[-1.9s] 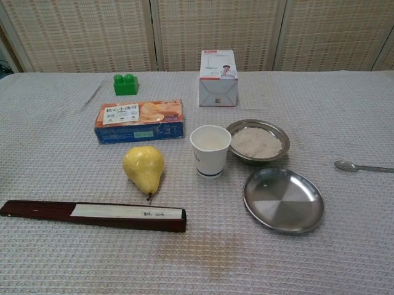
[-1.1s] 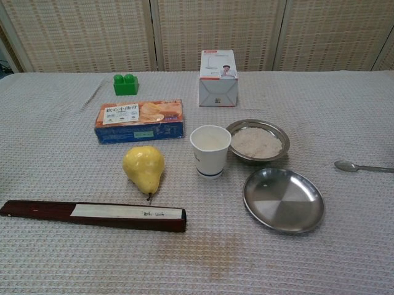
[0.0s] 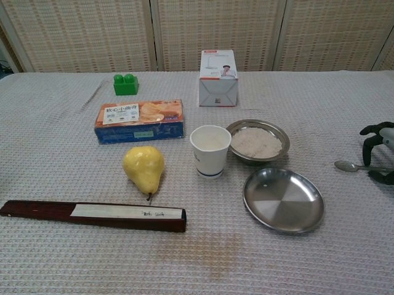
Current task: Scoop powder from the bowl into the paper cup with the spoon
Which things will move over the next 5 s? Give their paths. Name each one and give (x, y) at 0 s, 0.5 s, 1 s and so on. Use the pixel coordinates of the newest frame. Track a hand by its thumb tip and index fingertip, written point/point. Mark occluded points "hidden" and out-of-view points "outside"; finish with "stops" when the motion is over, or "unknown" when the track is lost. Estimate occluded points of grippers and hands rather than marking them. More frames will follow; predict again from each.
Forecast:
translucent plastic spoon: (362, 168) (363, 168) (361, 170) (359, 163) (338, 129) (294, 106) (271, 114) (267, 124) (262, 133) (262, 133) (266, 133)
right robot hand: (369, 173)/(367, 164) (369, 174)/(368, 166) (368, 175)/(368, 168) (365, 169)/(365, 161) (344, 133)/(344, 125) (304, 106)/(301, 98) (283, 112)/(277, 105) (277, 122)/(271, 114) (271, 131)/(266, 124) (273, 133)/(269, 126) (275, 134)/(273, 128)

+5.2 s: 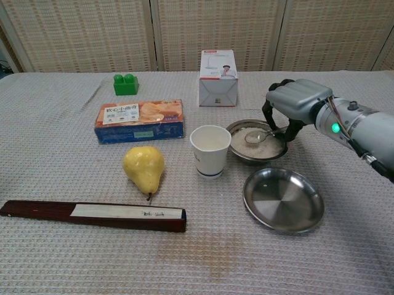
translucent plastic spoon: (268, 133) (254, 124) (233, 117) (223, 123) (221, 123) (216, 128) (221, 125) (233, 117) (276, 144) (286, 186) (286, 183)
right robot hand: (276, 135)/(275, 129) (263, 125)/(261, 119) (244, 118)/(242, 111) (235, 121)/(231, 114) (232, 118)/(227, 111) (226, 122)/(219, 115) (233, 119)/(226, 112) (247, 111)/(242, 104) (286, 149)/(283, 141) (293, 190)/(289, 181) (297, 182)/(288, 169)

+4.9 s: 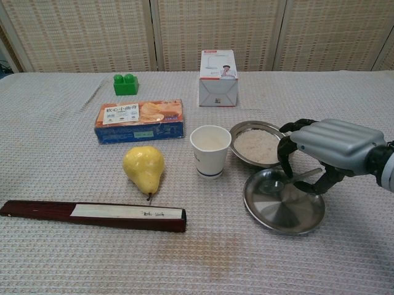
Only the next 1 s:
translucent plastic spoon: (288, 181) (279, 191) (279, 191)
right robot hand: (295, 184)/(290, 176) (303, 174)/(282, 137) (390, 150)/(360, 75)

